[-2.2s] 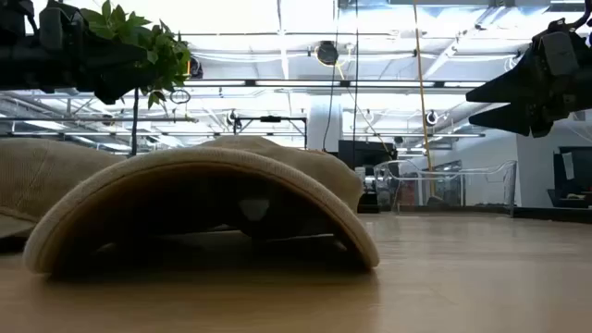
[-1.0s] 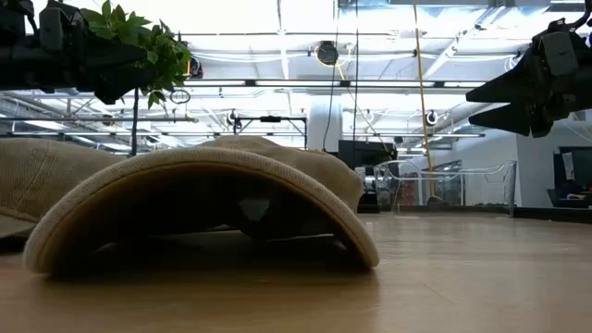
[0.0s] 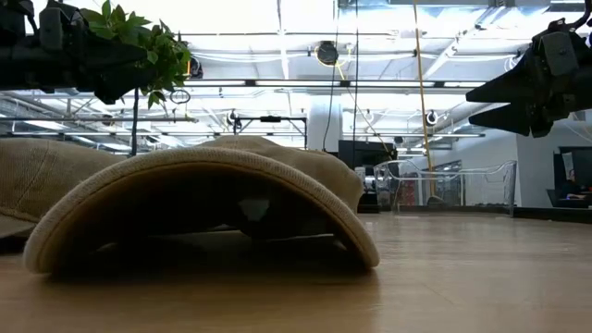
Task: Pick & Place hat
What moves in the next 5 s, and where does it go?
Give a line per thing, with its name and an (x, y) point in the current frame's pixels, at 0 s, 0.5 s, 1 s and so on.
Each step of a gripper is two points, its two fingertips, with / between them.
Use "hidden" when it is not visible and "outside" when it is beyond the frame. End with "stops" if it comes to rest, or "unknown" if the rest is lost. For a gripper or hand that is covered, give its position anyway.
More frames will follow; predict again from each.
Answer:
robot's right gripper: (468, 103)/(472, 122) (468, 103)/(472, 122) (468, 103)/(472, 122) (468, 103)/(472, 122) (468, 103)/(472, 122) (468, 103)/(472, 122) (513, 71)/(475, 101) outside/(485, 18) outside/(489, 5) outside/(470, 32) outside/(470, 29)

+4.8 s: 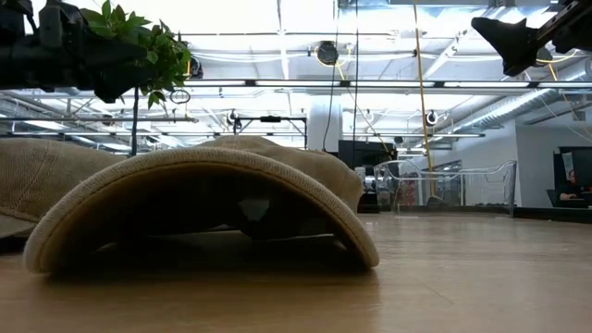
gray baseball cap: hidden hidden hidden hidden hidden hidden hidden (131, 165) (144, 112) (178, 99) (229, 88)
robot's left gripper: (158, 68)/(147, 48) (158, 74)/(150, 51) (161, 84)/(163, 59) (98, 148)/(94, 152) (118, 170)/(110, 174) (113, 203)/(104, 211) (112, 216)/(109, 220) (131, 173)/(131, 173) (180, 82)/(180, 82) (210, 55)/(210, 55) (257, 64)/(257, 64)

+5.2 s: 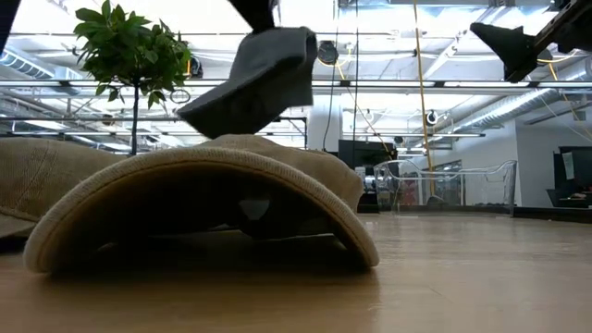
gray baseball cap: (253, 84) (270, 56) (278, 53) (290, 52) (304, 53) (307, 51) (311, 50) (315, 48) (324, 50) (353, 68) (387, 80)
robot's left gripper: (278, 47)/(278, 47) (290, 19)/(290, 19) (296, 20)/(296, 20) (314, 14)/(314, 14) (318, 16)/(318, 16) (321, 13)/(321, 13) (324, 11)/(324, 11) (324, 10)/(324, 9) (323, 13)/(327, 5) outside (302, 2)/outside
robot's right gripper: outside/(468, 36) (463, 58)/(470, 84) (460, 51)/(466, 73) outside/(419, 9) outside/(363, 24) outside/(338, 20) outside/(331, 19) outside outside (347, 9)/(347, 9) (391, 39)/(392, 39)

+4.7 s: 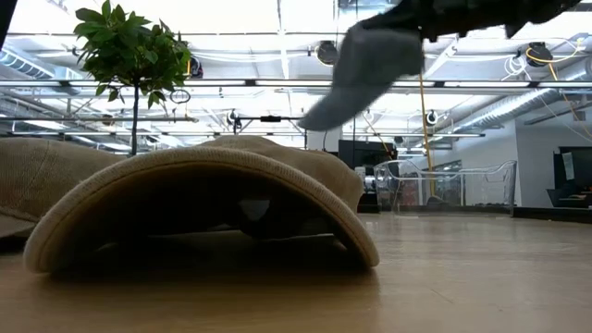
gray baseball cap: (364, 75) (402, 83) (406, 127) (423, 150) (417, 150) (425, 158) (437, 169) (448, 179) stops
robot's left gripper: outside (300, 19)/(301, 1) (288, 24)/(289, 4) stops
robot's right gripper: (367, 26)/(367, 26) (397, 50)/(397, 50) (395, 98)/(395, 99) (405, 111)/(405, 111) (408, 116)/(409, 116) (403, 139)/(403, 139) (437, 152)/(437, 152) (443, 153)/(445, 152) (433, 144)/(445, 141) (428, 124)/(438, 126) (444, 161)/(444, 161)

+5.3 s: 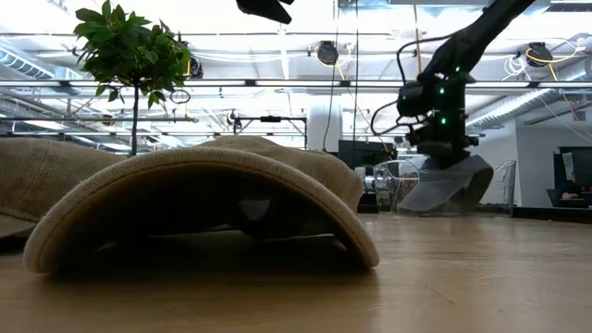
gray baseball cap: (449, 185) (450, 183) (460, 189) (456, 189) (454, 190) (455, 193) (457, 197) stops
robot's left gripper: (290, 21)/(292, 2) (290, 21)/(292, 2) (290, 21)/(292, 2) (290, 21)/(292, 2) (290, 21)/(292, 2) (290, 21)/(292, 2) (288, 24)/outside (248, 57)/(256, 35) (226, 57)/(235, 39) (227, 86)/(234, 71) (176, 123)/(189, 97)
robot's right gripper: (453, 181)/(453, 181) (435, 153)/(435, 153) (452, 186)/(452, 186) (429, 162)/(429, 162) (439, 190)/(439, 190) (427, 153)/(427, 153) (380, 81)/(380, 81) (374, 66)/(374, 66) (399, 34)/(399, 34) outside/(412, 7) outside/(411, 6)

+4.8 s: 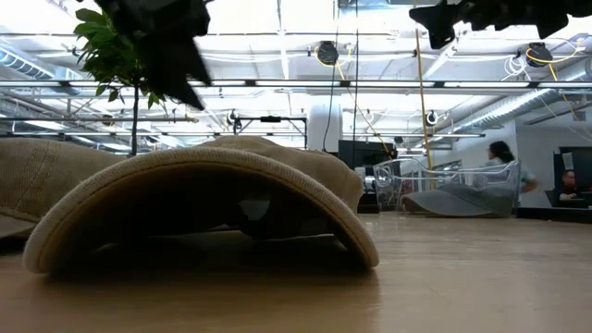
robot's left gripper: (203, 109)/(210, 85) (166, 132)/(177, 108) (170, 165)/(182, 154) (174, 191)/(186, 191) (170, 194)/(184, 195) (171, 195)/(182, 194) (176, 195)/(176, 195) (176, 195)/(177, 195) (176, 195)/(178, 195) (179, 193)/(180, 193) (193, 145)/(194, 145)
robot's right gripper: outside/(412, 6) outside/(411, 7) outside/(411, 7) outside/(412, 7) outside/(412, 7) outside/(412, 7) outside/(412, 7) outside/(412, 6) outside/(412, 6) outside/(412, 6) outside/(406, 18)

